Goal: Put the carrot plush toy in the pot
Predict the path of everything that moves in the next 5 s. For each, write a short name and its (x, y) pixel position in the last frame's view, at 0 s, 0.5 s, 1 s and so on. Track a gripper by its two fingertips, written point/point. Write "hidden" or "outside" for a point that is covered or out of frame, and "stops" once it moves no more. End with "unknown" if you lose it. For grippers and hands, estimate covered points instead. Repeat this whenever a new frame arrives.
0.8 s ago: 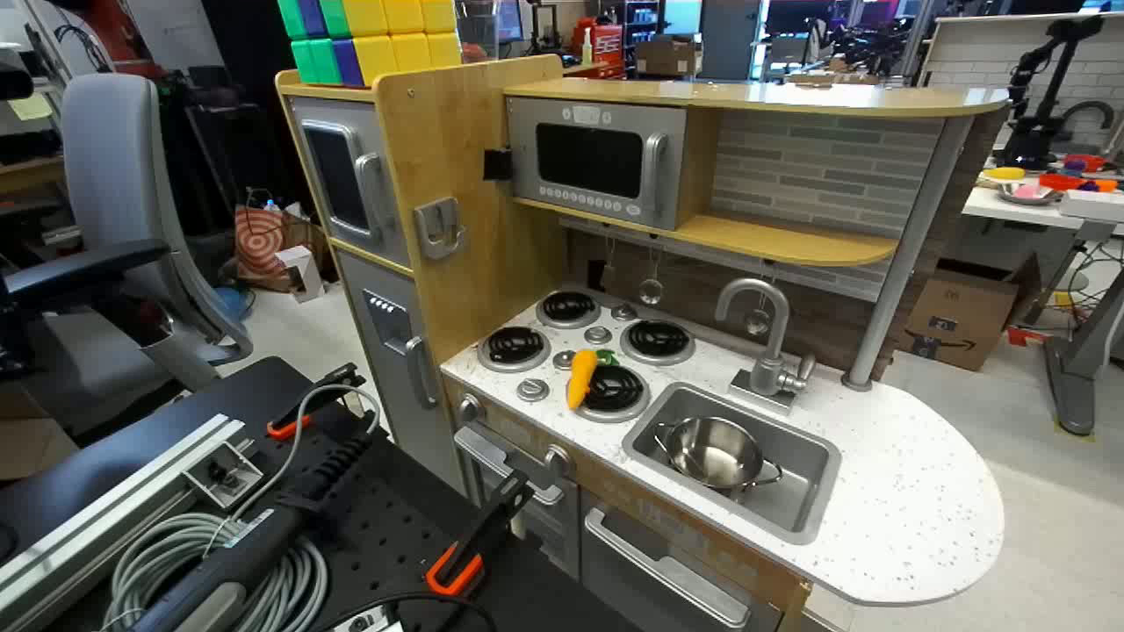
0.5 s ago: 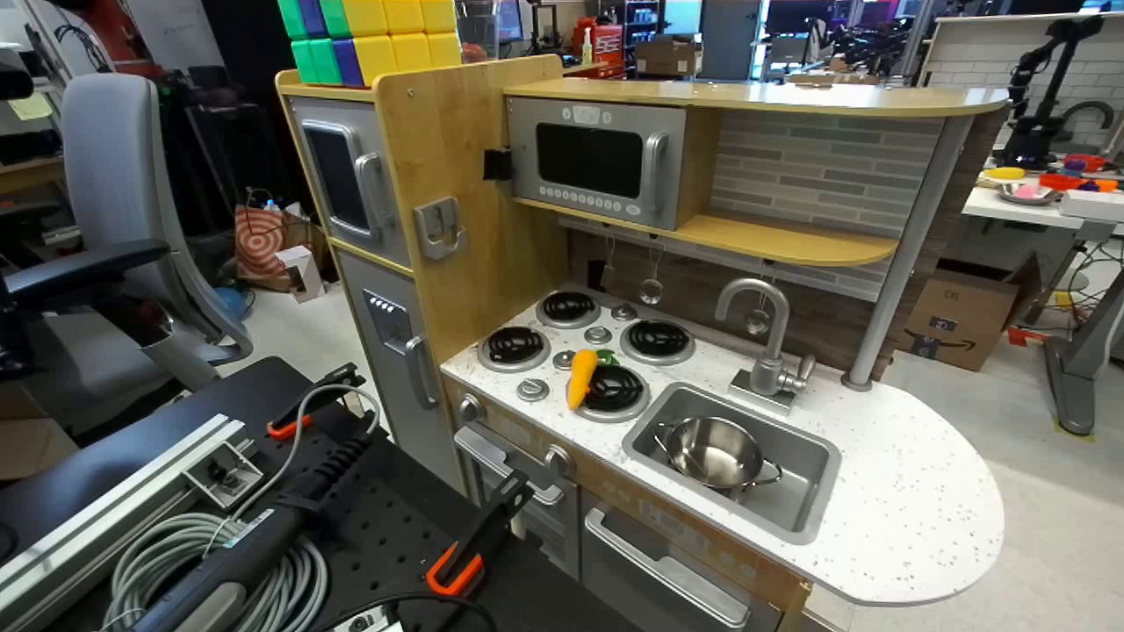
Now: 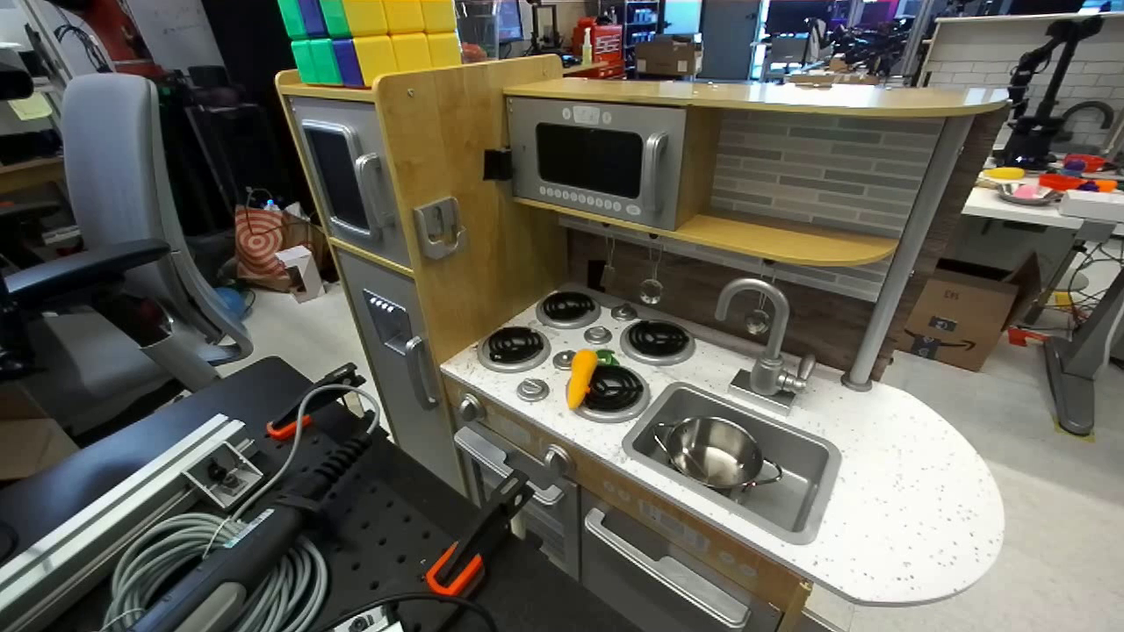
gripper: outside (334, 203)/(271, 201) (487, 281)/(439, 274) (499, 287)/(444, 284) (543, 288)/(469, 289) (542, 293)/(472, 294) (554, 332)/(499, 327) (599, 329)/(550, 327) (615, 348)/(569, 346) (595, 367)/(561, 361) (593, 374)/(584, 371)

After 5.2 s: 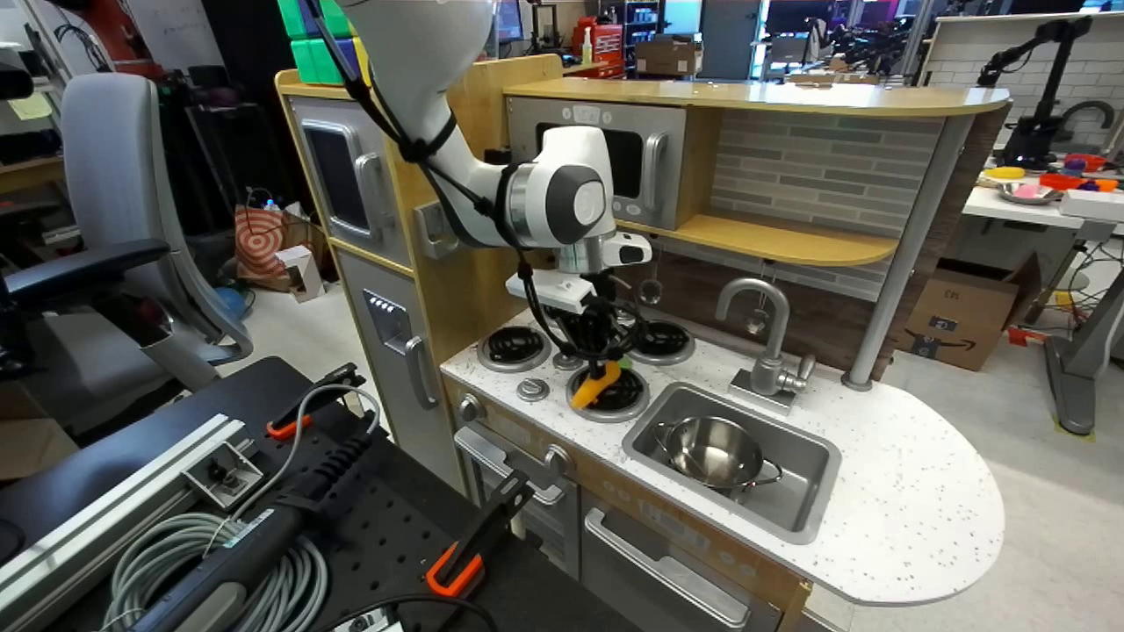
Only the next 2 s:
orange carrot plush toy: (599, 377) (604, 369) (659, 333) (736, 380) (738, 447)
gripper: (599, 376)/(598, 376) (601, 368)/(601, 368) (651, 316)/(650, 315) (736, 373)/(736, 372) (759, 394)/(743, 384)

